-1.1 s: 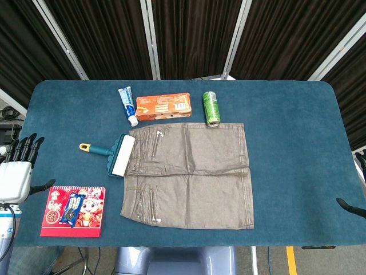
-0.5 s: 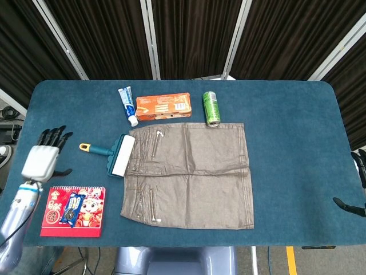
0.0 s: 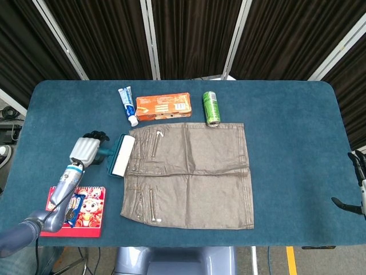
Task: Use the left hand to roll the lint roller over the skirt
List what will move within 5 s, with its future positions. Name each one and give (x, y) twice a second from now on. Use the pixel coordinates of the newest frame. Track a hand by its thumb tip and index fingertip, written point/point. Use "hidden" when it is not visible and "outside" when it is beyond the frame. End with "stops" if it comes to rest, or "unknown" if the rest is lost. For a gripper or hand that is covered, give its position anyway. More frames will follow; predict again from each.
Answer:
teal lint roller with white roll: (114, 154) (114, 154) (114, 153) (116, 152) (118, 144) (132, 146) (147, 149) (172, 157) (173, 159) (149, 151) (120, 147)
left robot hand: (104, 159)/(109, 139) (105, 157)/(110, 141) (104, 157)/(108, 144) (105, 155)/(106, 147) (105, 146)/(109, 137) (124, 146)/(129, 135) (141, 151)/(147, 139) (168, 158)/(174, 147) (170, 161)/(175, 149) (145, 153)/(151, 141) (115, 148)/(119, 137)
right robot hand: (332, 198)/(348, 153) (332, 198)/(349, 153) (332, 198)/(349, 153) (332, 198)/(348, 153) (331, 198)/(347, 153) (334, 197)/(351, 151) (337, 196)/(355, 151) (339, 195)/(359, 151) (340, 196)/(361, 151) (338, 196)/(358, 151) (334, 197)/(352, 152)

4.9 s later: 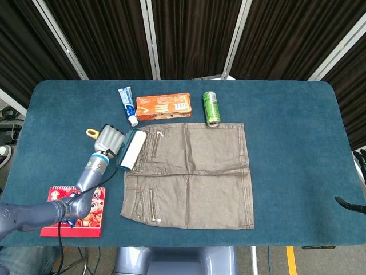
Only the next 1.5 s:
teal lint roller with white roll: (124, 147) (104, 148) (98, 151) (98, 151)
left robot hand: (119, 147)/(124, 137) (98, 151)/(101, 139) (86, 156)/(83, 128) (74, 162)/(70, 122)
right robot hand: (335, 197)/(353, 152) (331, 199)/(348, 153) (328, 201)/(345, 155) (327, 202)/(343, 155)

